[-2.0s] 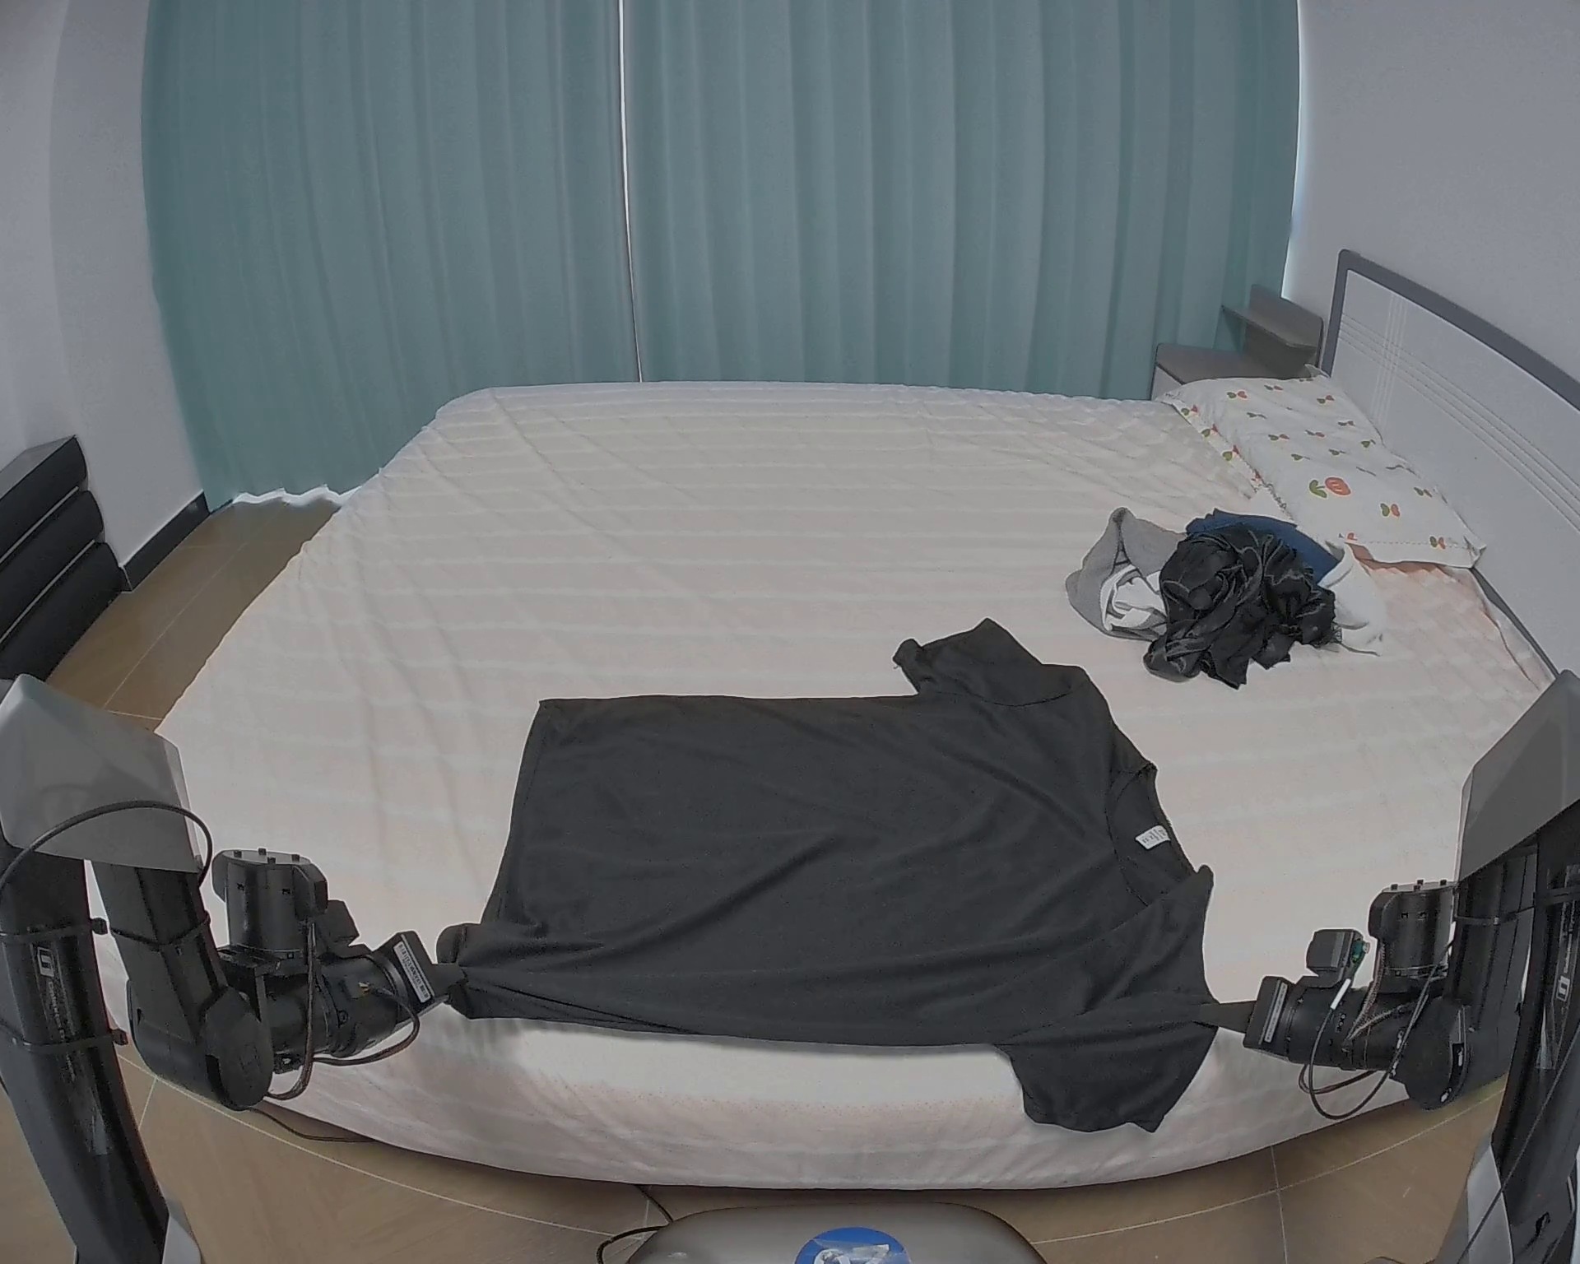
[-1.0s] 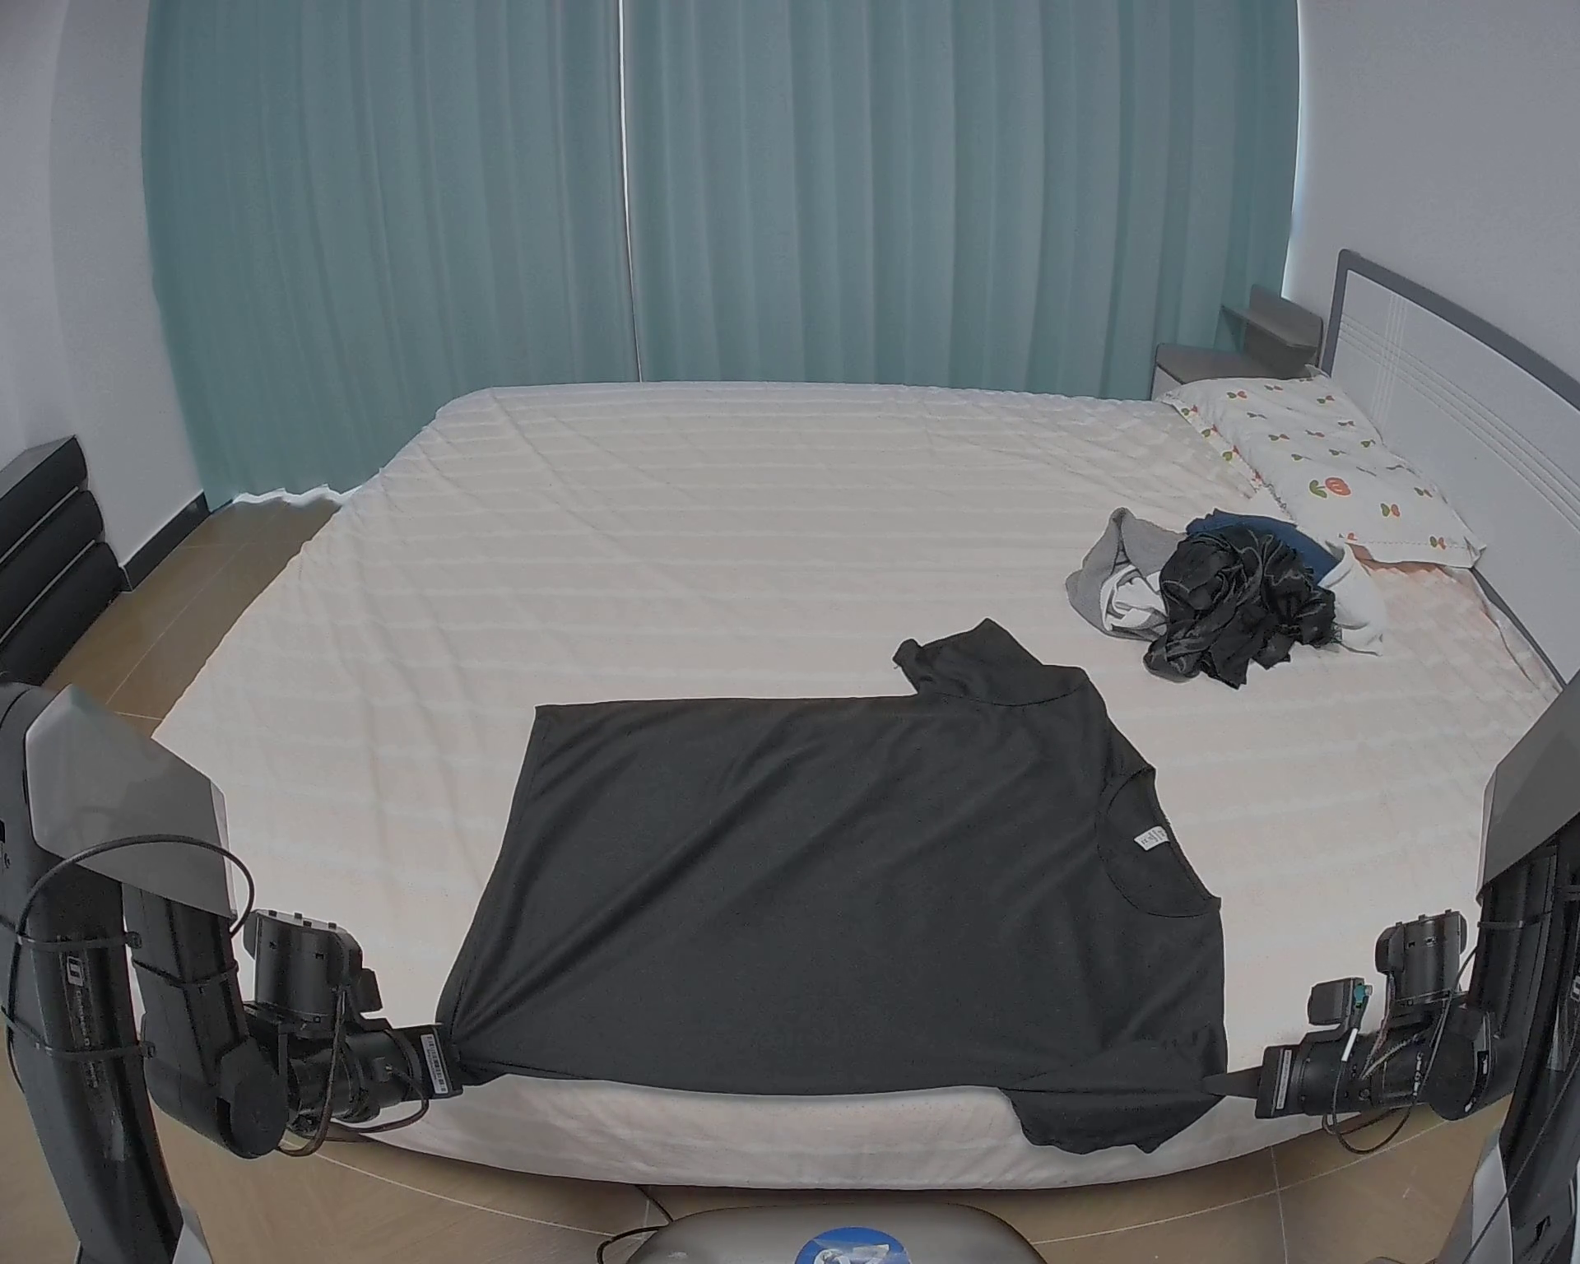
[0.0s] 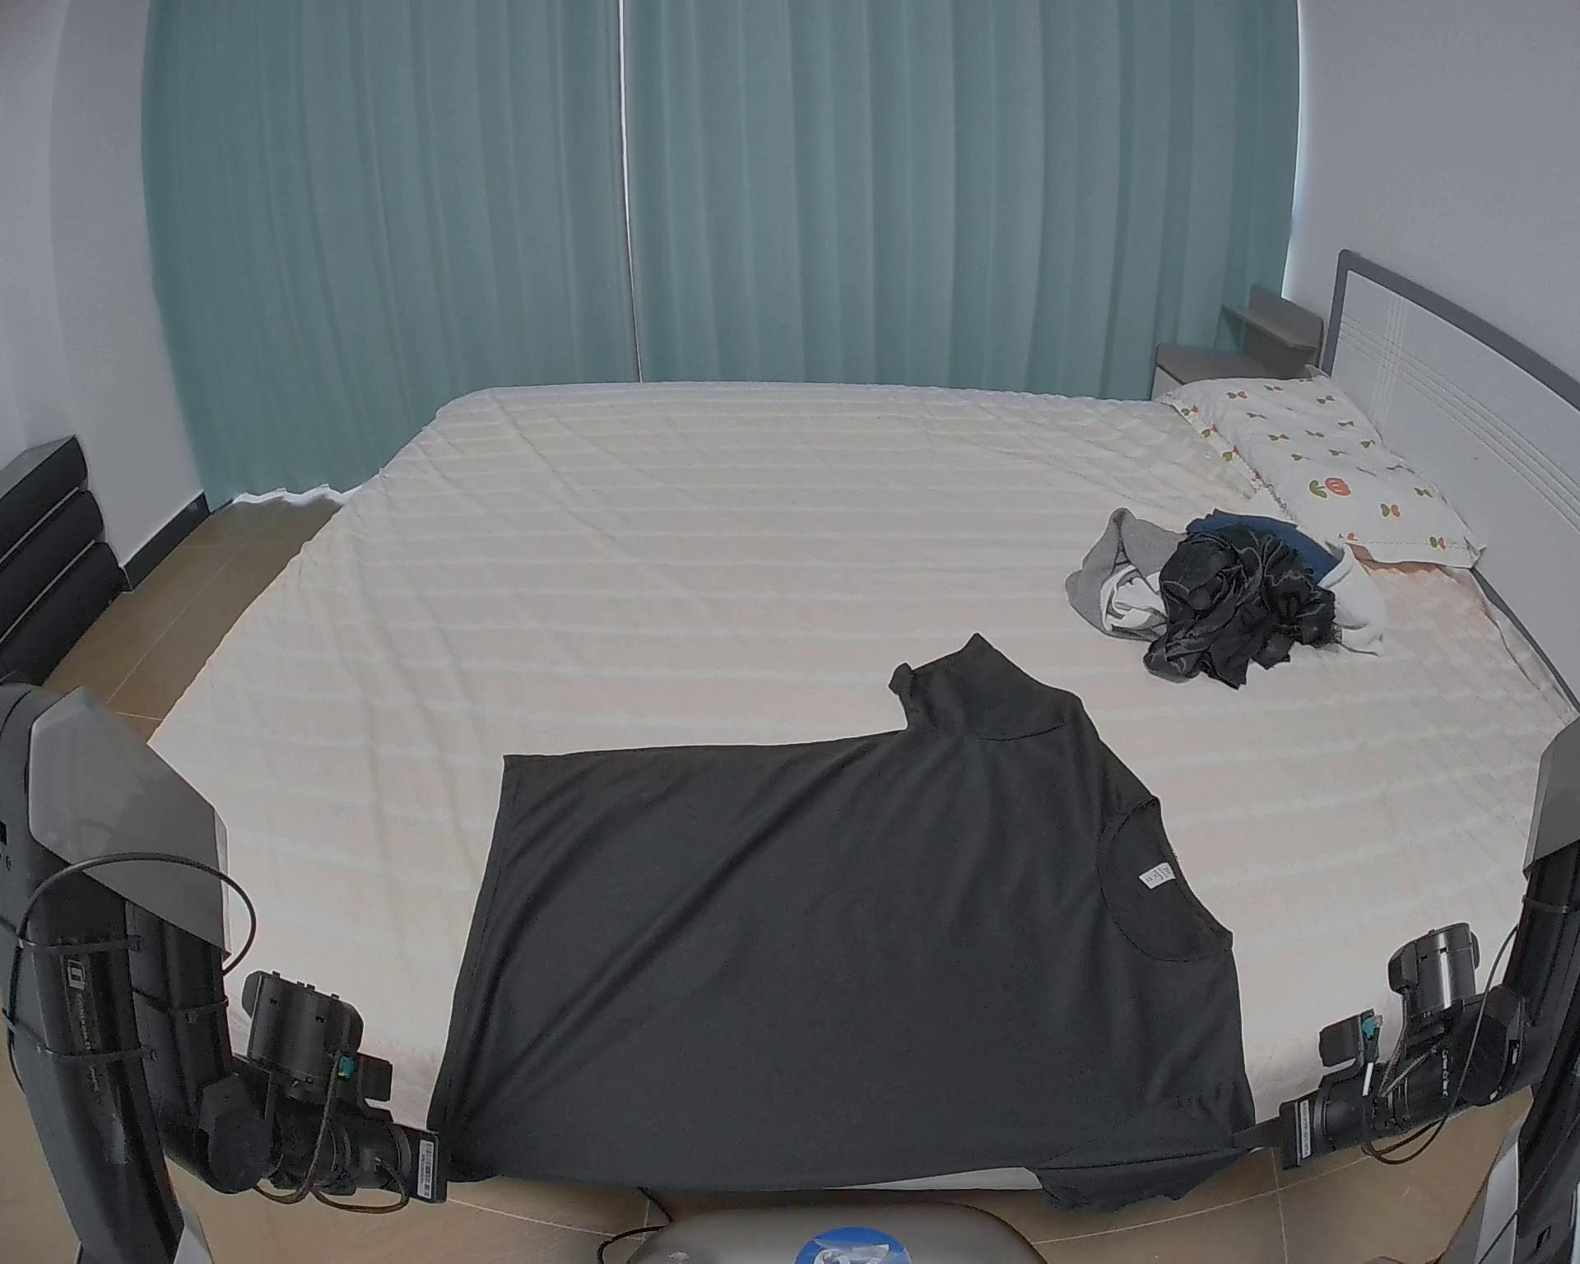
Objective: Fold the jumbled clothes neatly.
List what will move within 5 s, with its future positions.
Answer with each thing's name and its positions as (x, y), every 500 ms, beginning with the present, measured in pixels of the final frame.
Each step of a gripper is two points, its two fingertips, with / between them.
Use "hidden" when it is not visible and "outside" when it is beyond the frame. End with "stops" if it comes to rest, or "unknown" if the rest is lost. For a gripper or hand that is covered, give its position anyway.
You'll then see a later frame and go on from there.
black T-shirt: (862, 958) (862, 954) (860, 926) (856, 901) stops
robot's left gripper: (436, 1155)/(442, 1157) (434, 1106)/(440, 1107) (438, 1022)/(444, 1020) (440, 1017)/(445, 1015) (444, 999)/(448, 995) (436, 936)/(439, 931) (426, 978)/(431, 974) (438, 948)/(441, 943) (467, 898)/(470, 893) (451, 915)/(455, 910) (418, 992)/(424, 988)
robot's right gripper: (1242, 1135)/(1246, 1134) (1255, 1117)/(1259, 1115) (1258, 1020)/(1262, 1021) (1268, 949)/(1272, 950) (1273, 947)/(1276, 948) (1265, 885)/(1269, 886) (1274, 892)/(1277, 893) (1262, 883)/(1266, 884) (1227, 862)/(1230, 864) (1248, 863)/(1251, 865) (1275, 890)/(1278, 891)

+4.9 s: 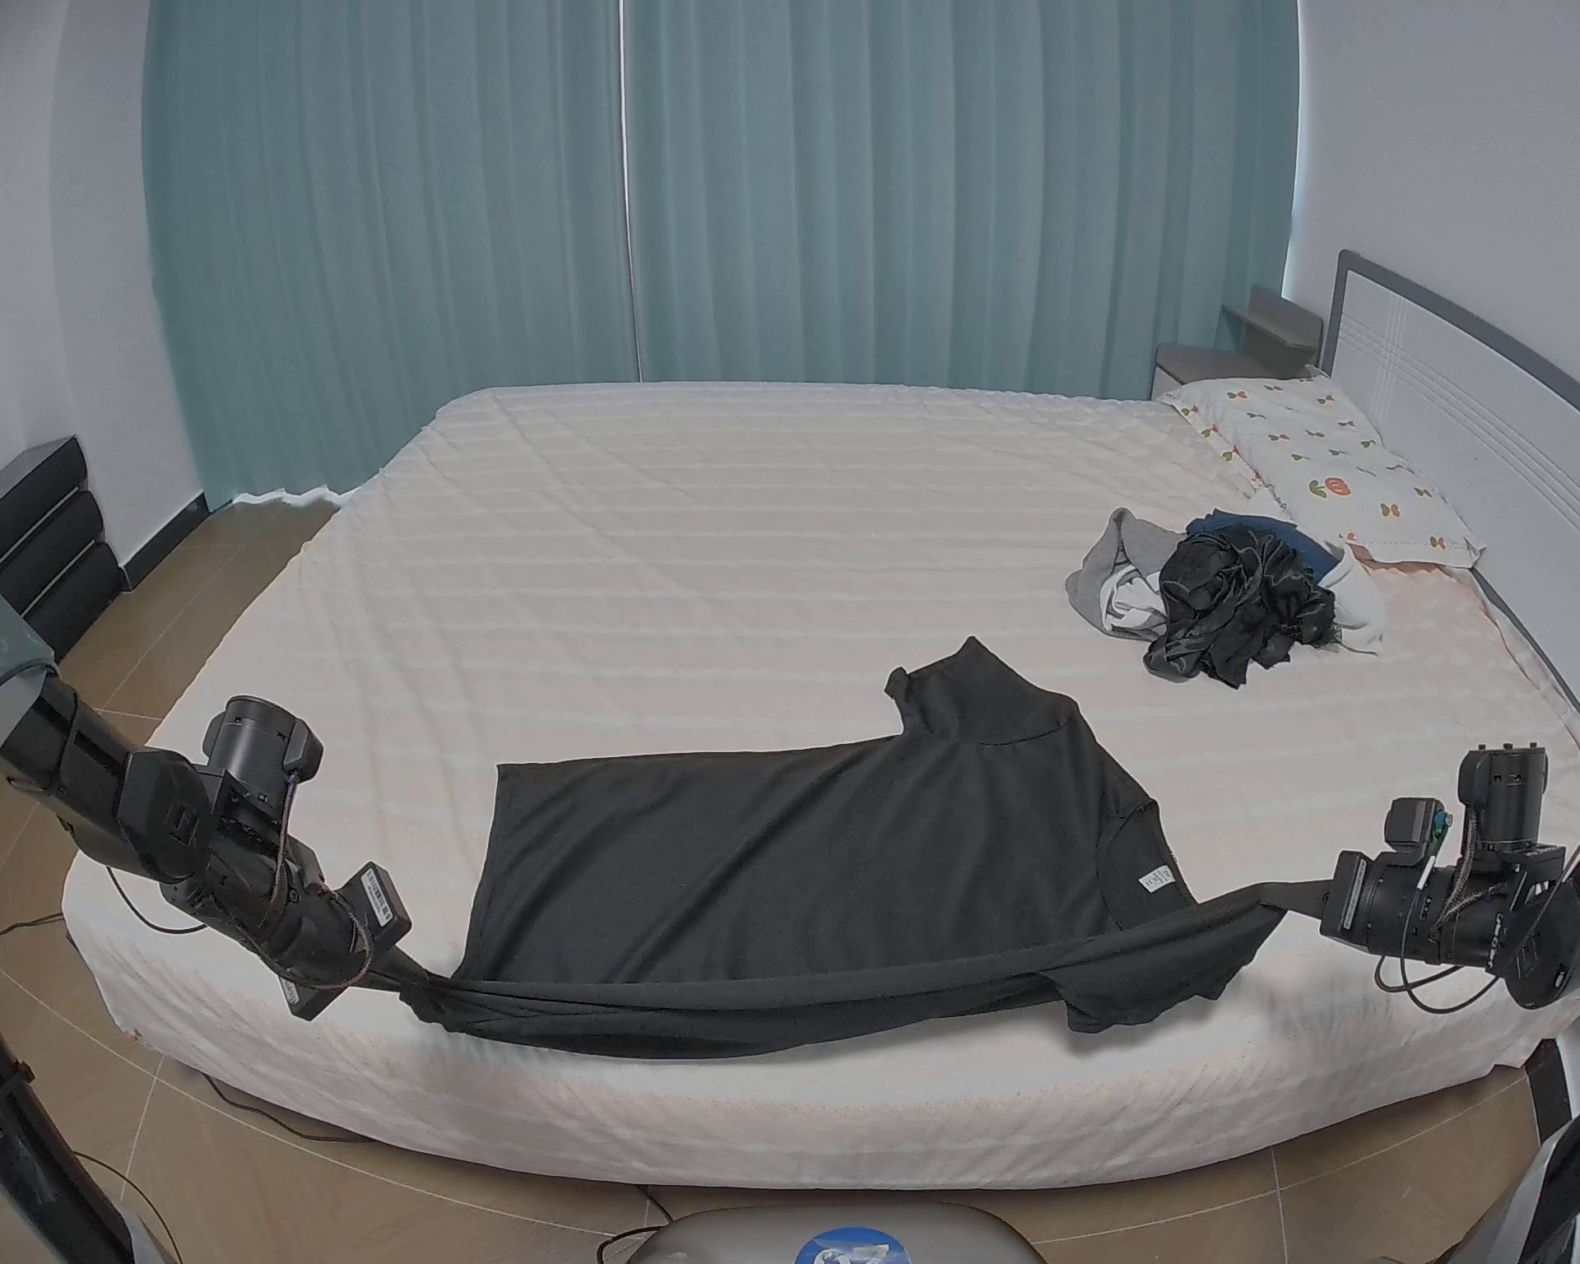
robot's left gripper: (418, 984)/(423, 980) (432, 954)/(437, 950) (477, 907)/(480, 901) (465, 911)/(469, 907) (469, 918)/(473, 913) (442, 957)/(506, 873) (448, 971)/(511, 882) (446, 958)/(501, 859) (440, 1016)/(517, 938) (463, 1040)/(554, 977) (480, 1023)/(574, 966)
robot's right gripper: (1272, 887)/(1275, 888) (1256, 876)/(1259, 877) (1218, 861)/(1221, 863) (1193, 851)/(1197, 852) (1181, 857)/(1184, 859) (1144, 860)/(1200, 891) (1180, 810)/(1223, 872) (1161, 838)/(1206, 899) (1155, 843)/(1201, 904) stops

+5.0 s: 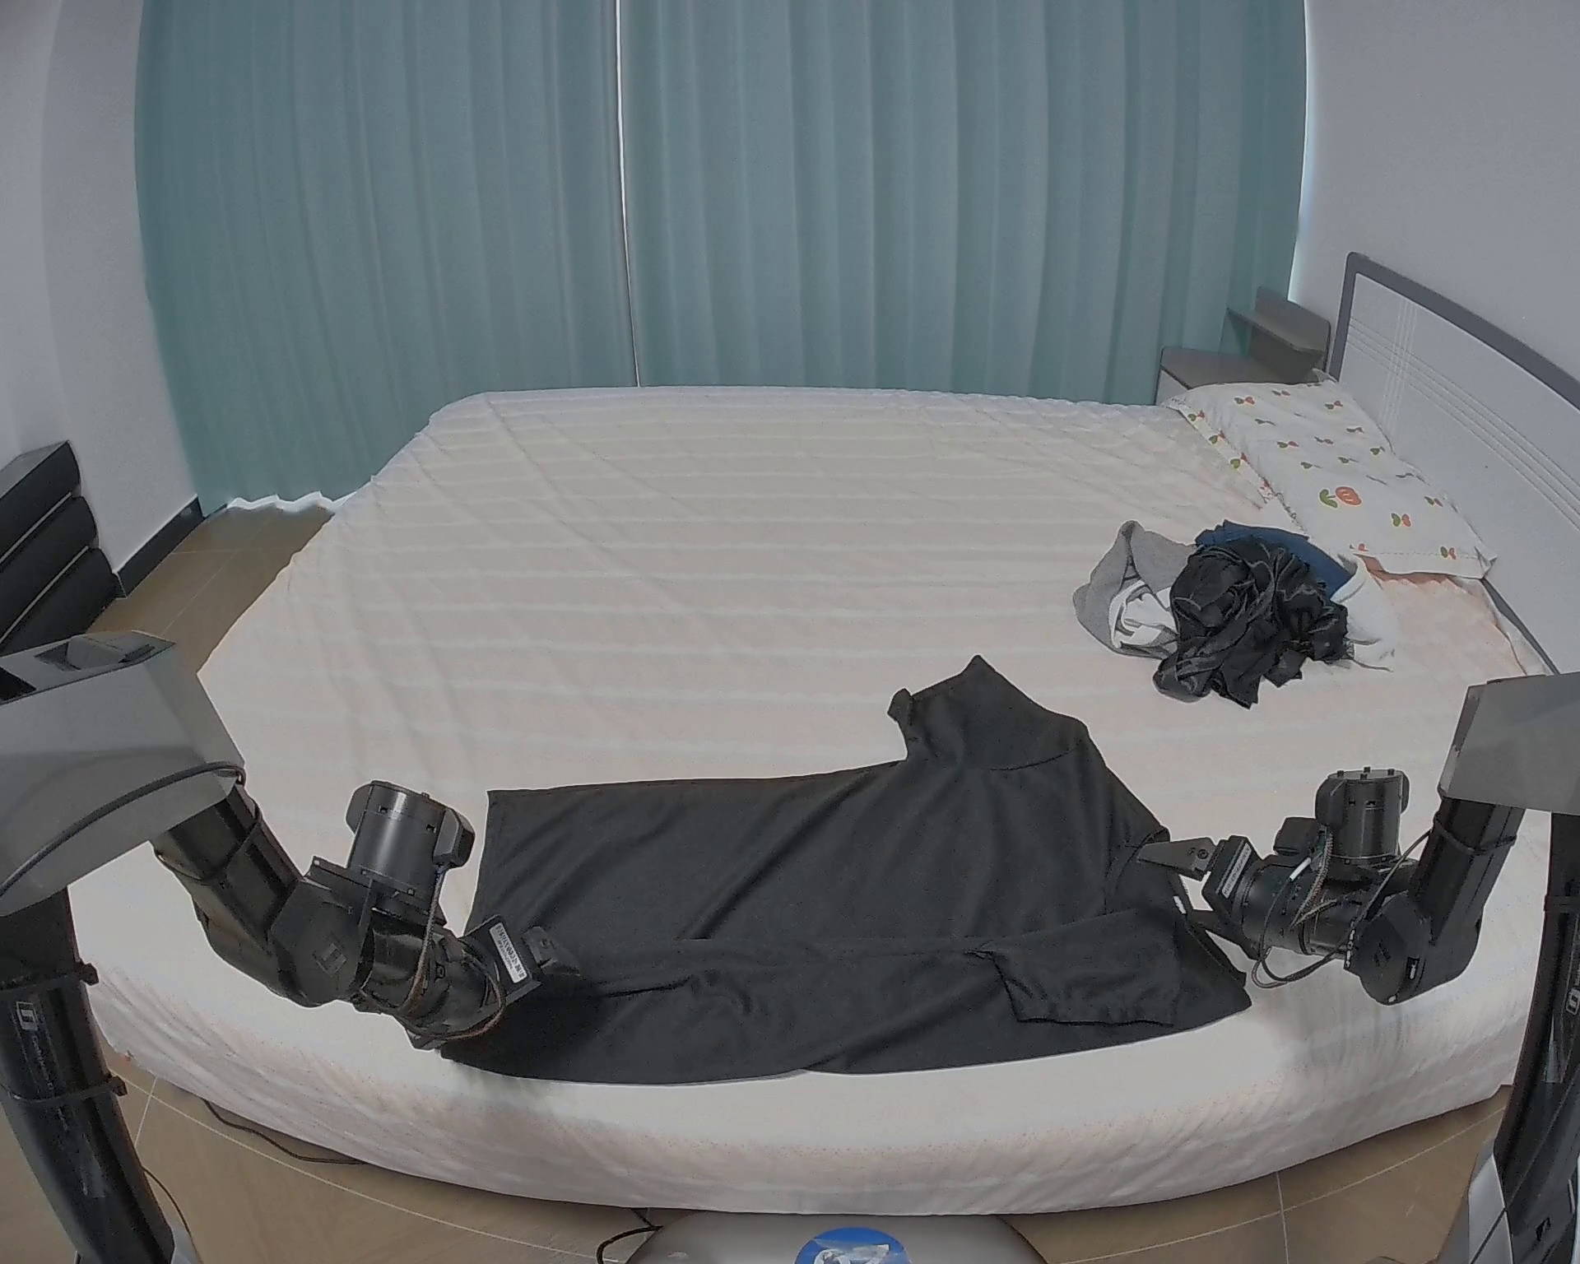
robot's left gripper: (480, 1023)/(574, 966) (493, 954)/(498, 950) (482, 958)/(493, 947) (463, 1002)/(544, 929) (460, 1012)/(543, 943) (463, 989)/(514, 949) (469, 938)/(474, 934) stops

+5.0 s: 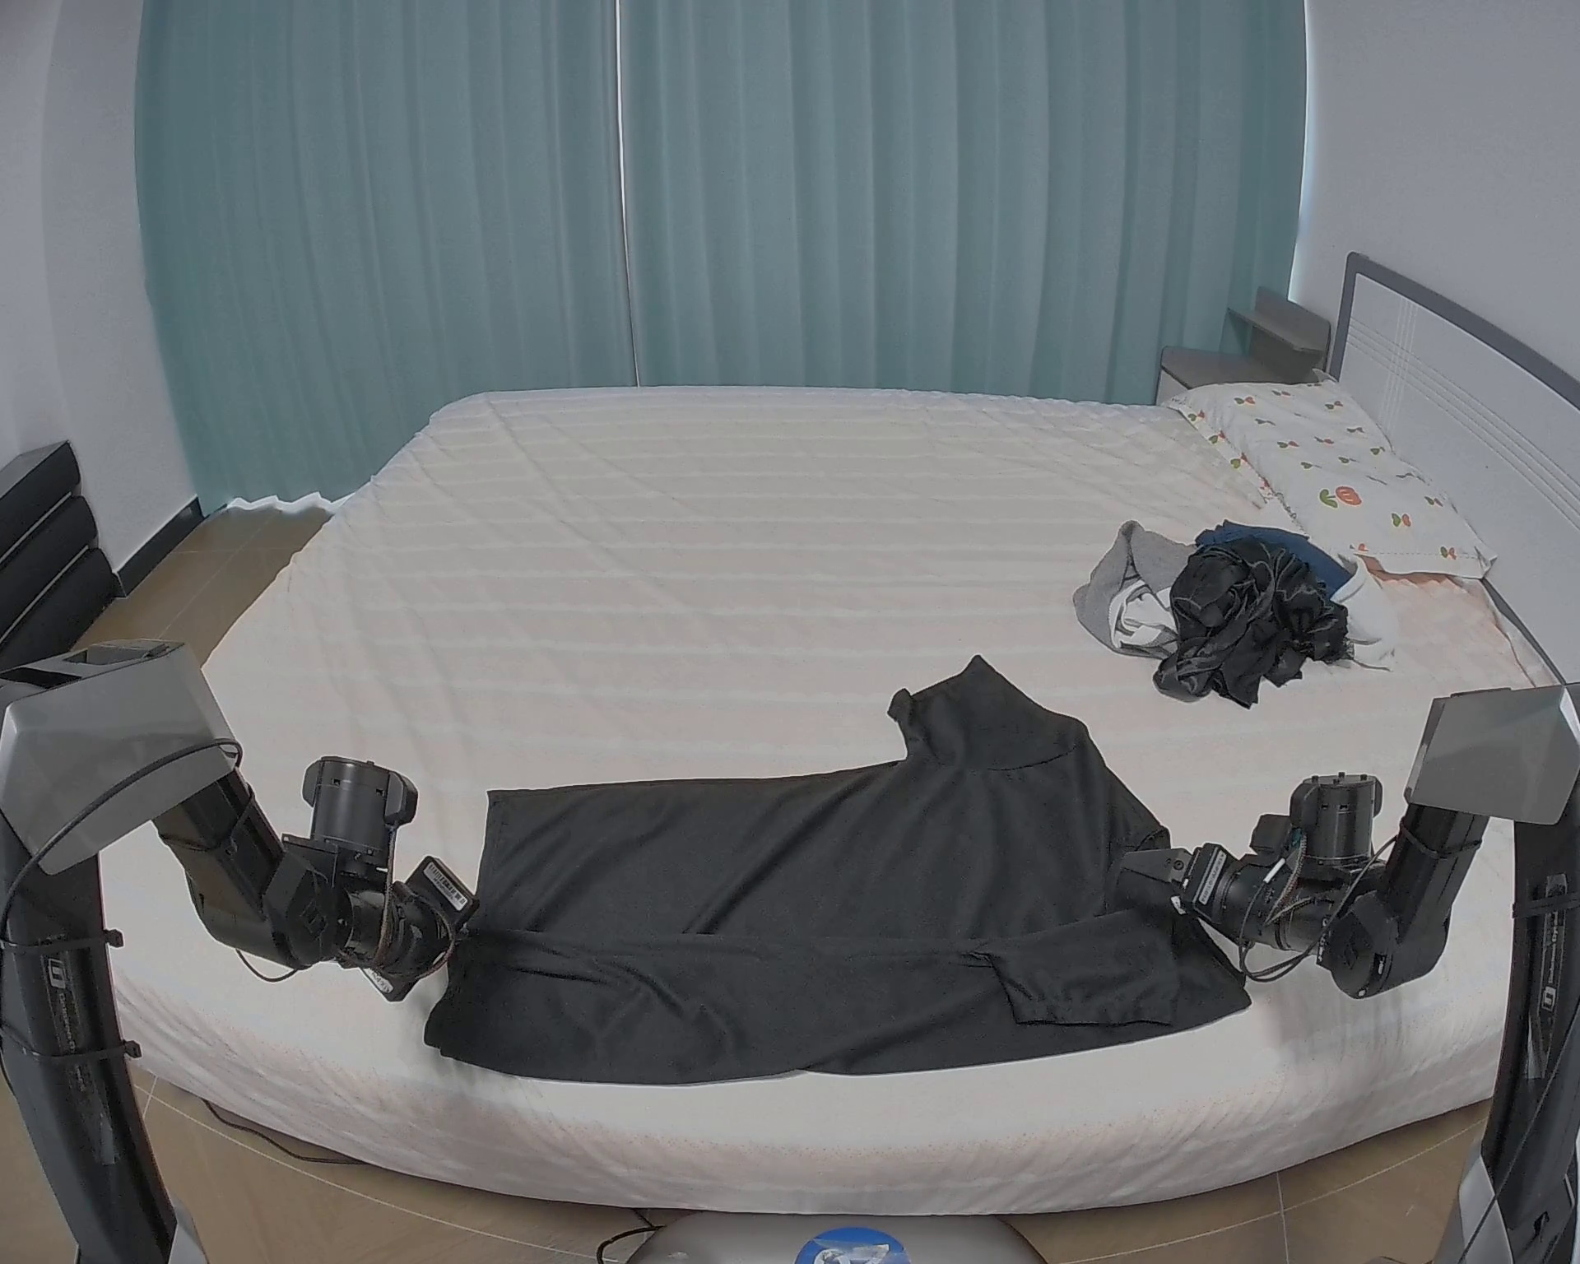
black T-shirt: (847, 913) (847, 913) (847, 913) (845, 912) (843, 910) (841, 908) (841, 906) (840, 905) (840, 903) (835, 902) (800, 905)
robot's left gripper: (459, 935)/(462, 930) (459, 934)/(463, 930) (459, 934)/(463, 930) (453, 937)/(456, 933) (453, 937)/(456, 933) (440, 915)/(443, 910) (435, 903)/(439, 898) (443, 923)/(447, 918) (414, 970)/(479, 890) (411, 958)/(476, 876) (423, 940)/(488, 852)
robot's right gripper: (1134, 851)/(1190, 894) (1134, 871)/(1179, 898) (1167, 886)/(1171, 888) (1178, 858)/(1181, 860) (1169, 857)/(1172, 859) (1170, 860)/(1173, 862) (1193, 836)/(1196, 839) (1174, 845)/(1178, 849) (1161, 818)/(1209, 869) (1176, 789)/(1218, 848) (1172, 792)/(1214, 850)

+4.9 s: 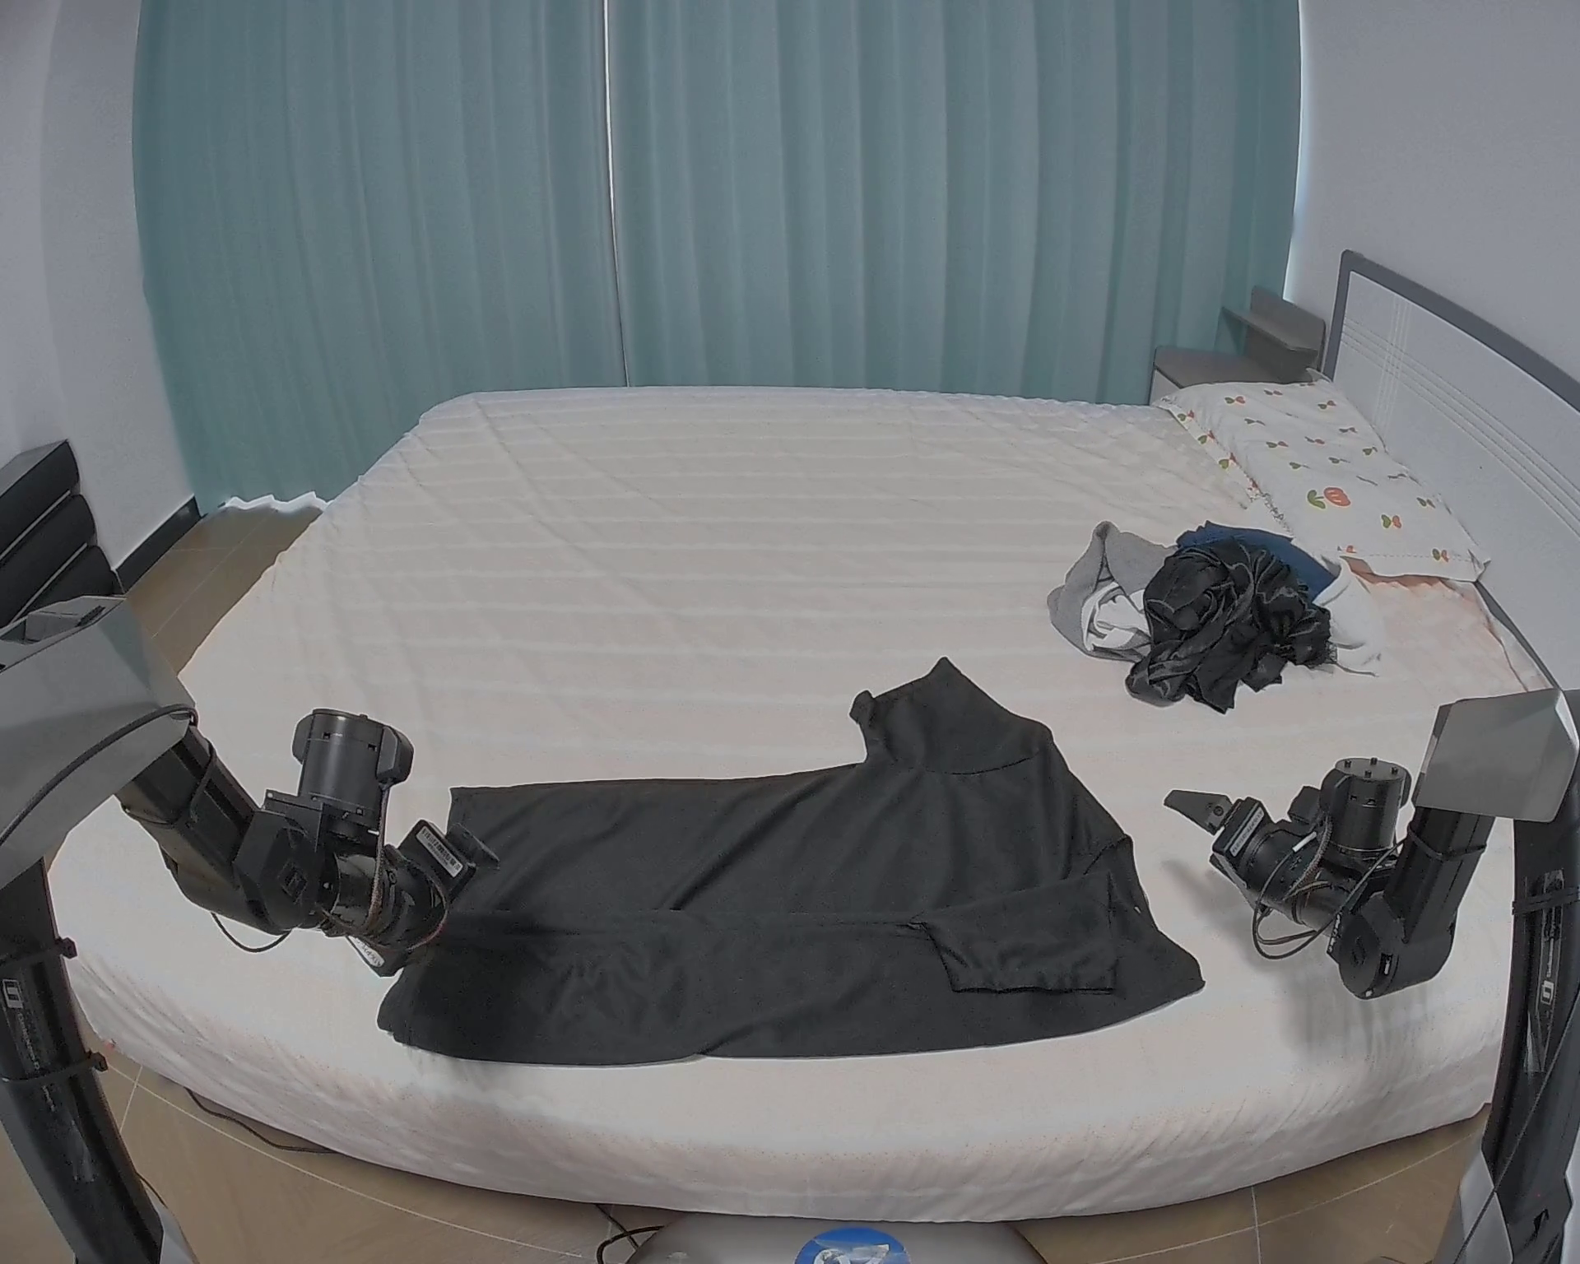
black T-shirt: (800, 904) (800, 910) (800, 948) stops
robot's left gripper: (422, 945)/(490, 860) (418, 927)/(480, 837) (402, 897)/(458, 805) (391, 848)/(446, 758) (430, 824)/(496, 760) (420, 814)/(489, 768) (439, 842)/(509, 801) (455, 827)/(470, 817) (450, 818)/(454, 815) (452, 824)/(457, 820) (453, 833)/(457, 829)
robot's right gripper: (1172, 792)/(1215, 850) (1170, 796)/(1213, 855) (1164, 801)/(1208, 859) (1159, 816)/(1204, 874) (1149, 828)/(1194, 885) (1141, 840)/(1186, 895) (1136, 845)/(1183, 899) (1136, 846)/(1183, 900) (1143, 836)/(1189, 891) (1079, 776)/(1141, 827) (1019, 732)/(1088, 776)

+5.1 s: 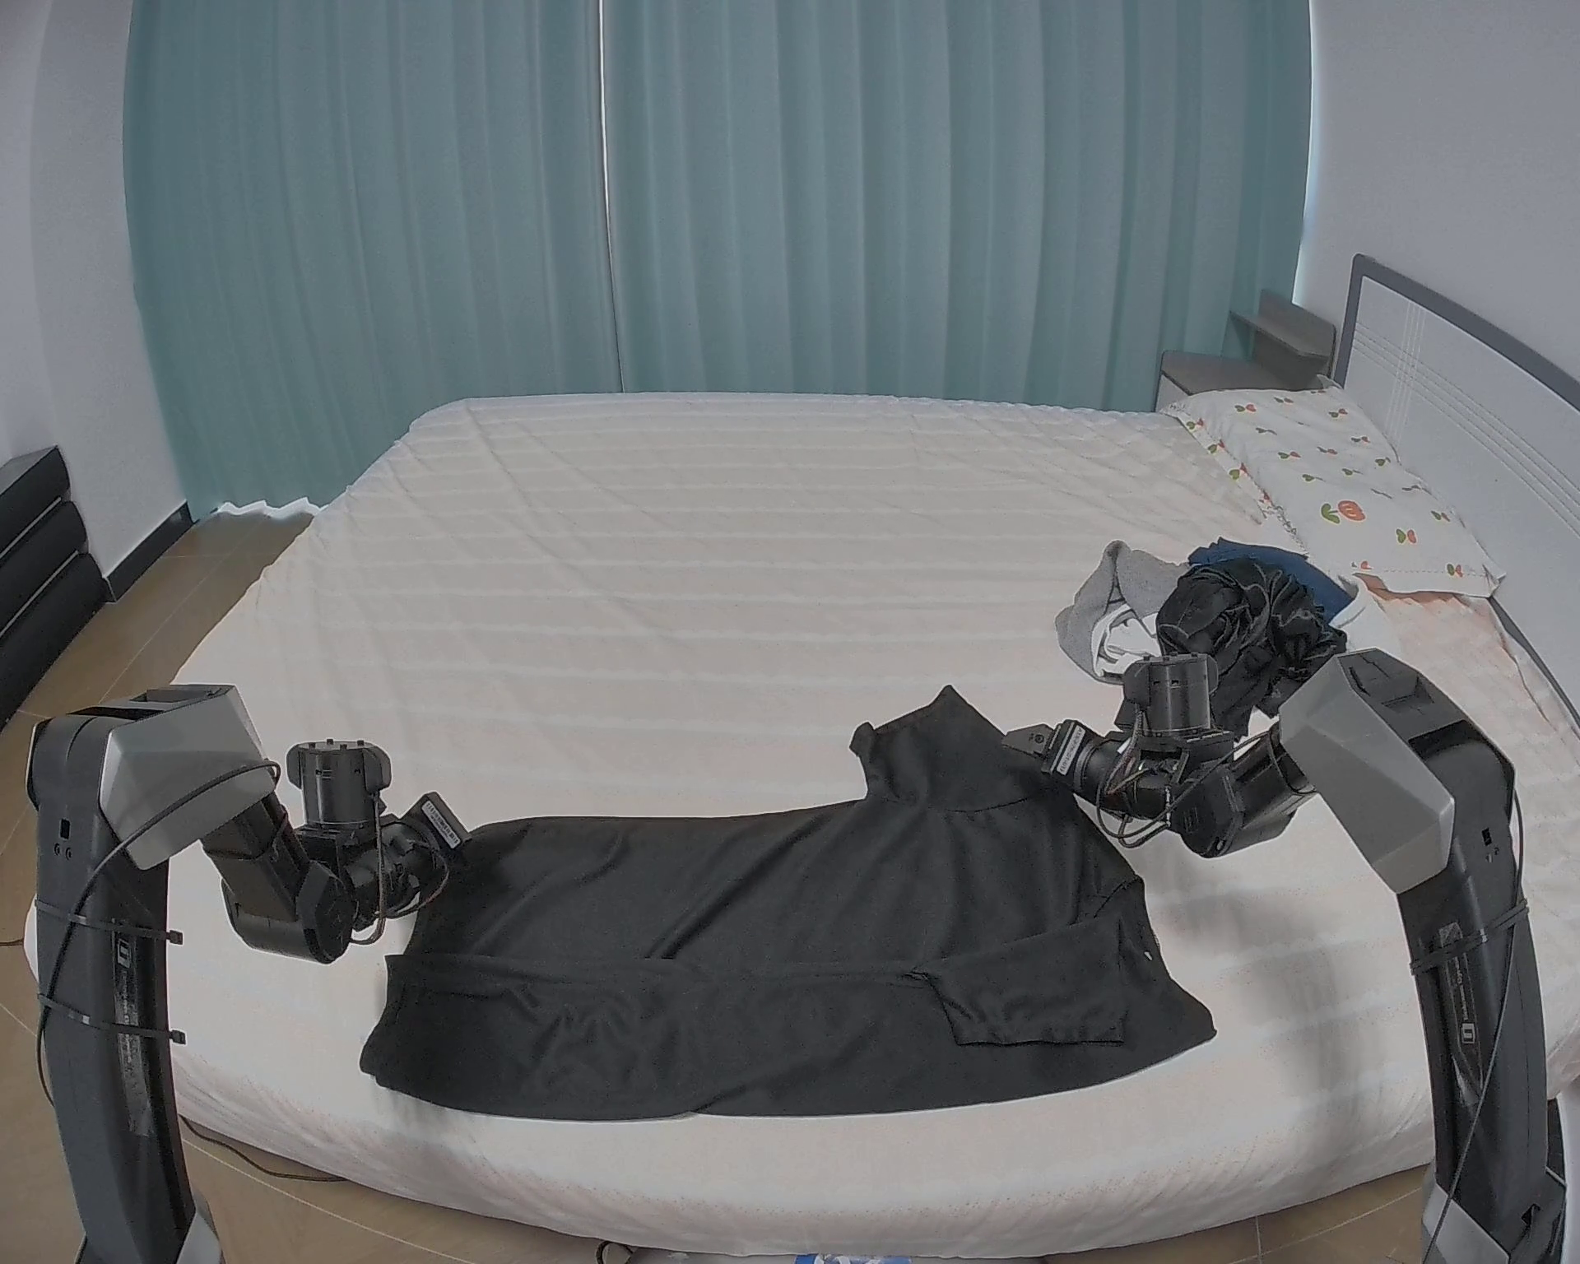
black T-shirt: (800, 951) (800, 951) (797, 948) (793, 938) (793, 941) (793, 945) (792, 948) (791, 951) (791, 960) (795, 976) (800, 985)
robot's left gripper: (454, 834)/(458, 830) (456, 835)/(460, 831) (448, 815)/(452, 811) (424, 787)/(428, 783) (418, 791)/(421, 786) (421, 794)/(424, 790) (401, 788)/(405, 784) (401, 803)/(404, 799) (400, 825)/(403, 822) (399, 867)/(403, 866) (414, 912)/(418, 912)
robot's right gripper: (1013, 731)/(1082, 773) (1024, 746)/(1052, 763) (1053, 742)/(1057, 745) (1055, 723)/(1059, 725) (1058, 738)/(1062, 741) (1071, 746)/(1076, 749) (1078, 721)/(1082, 724) (1077, 750)/(1081, 753) (1090, 779)/(1095, 781) (1102, 817)/(1107, 819) (1107, 890)/(1112, 891)

